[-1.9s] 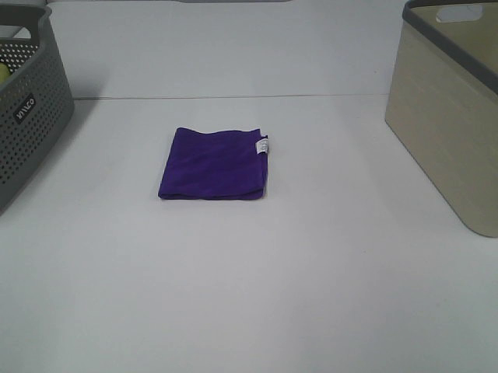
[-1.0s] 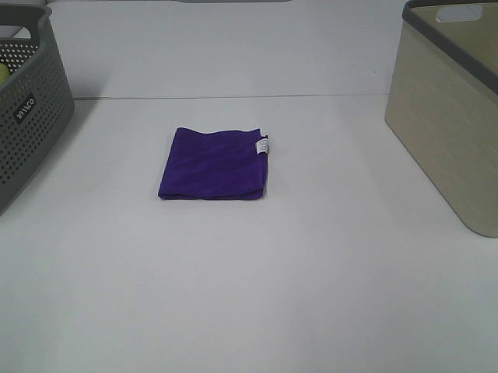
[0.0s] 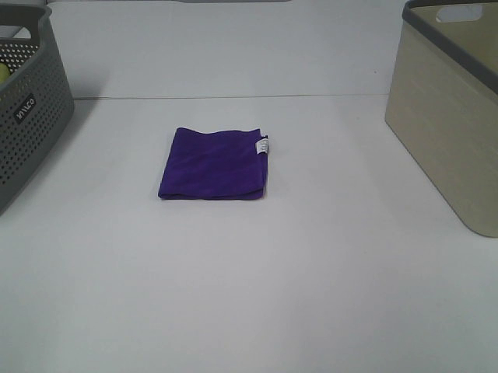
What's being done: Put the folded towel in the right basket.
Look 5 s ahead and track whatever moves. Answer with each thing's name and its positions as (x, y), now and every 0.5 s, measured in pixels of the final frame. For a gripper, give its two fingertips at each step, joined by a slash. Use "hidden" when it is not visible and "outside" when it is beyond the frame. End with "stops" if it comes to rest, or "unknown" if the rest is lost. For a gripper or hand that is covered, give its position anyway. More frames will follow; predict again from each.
black robot gripper: outside outside outside outside outside outside outside outside (428, 57)/(496, 66) (309, 82)/(381, 94) (228, 119)/(293, 137)

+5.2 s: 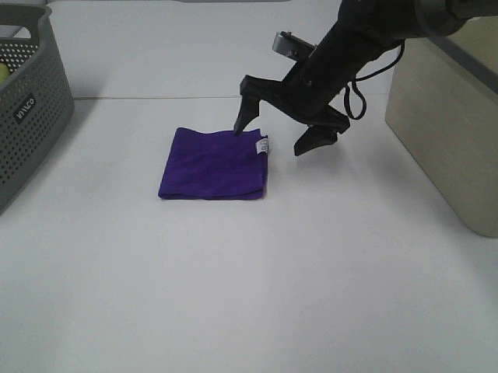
folded purple towel: (215, 165) (215, 165) (212, 165) (170, 168) (189, 140) hidden hidden hidden hidden hidden hidden
black robot gripper: (237, 132)/(296, 154) (240, 151)/(293, 169) (213, 151)/(260, 164) (190, 162)/(200, 169) (179, 104)/(185, 105) outside outside outside outside outside outside

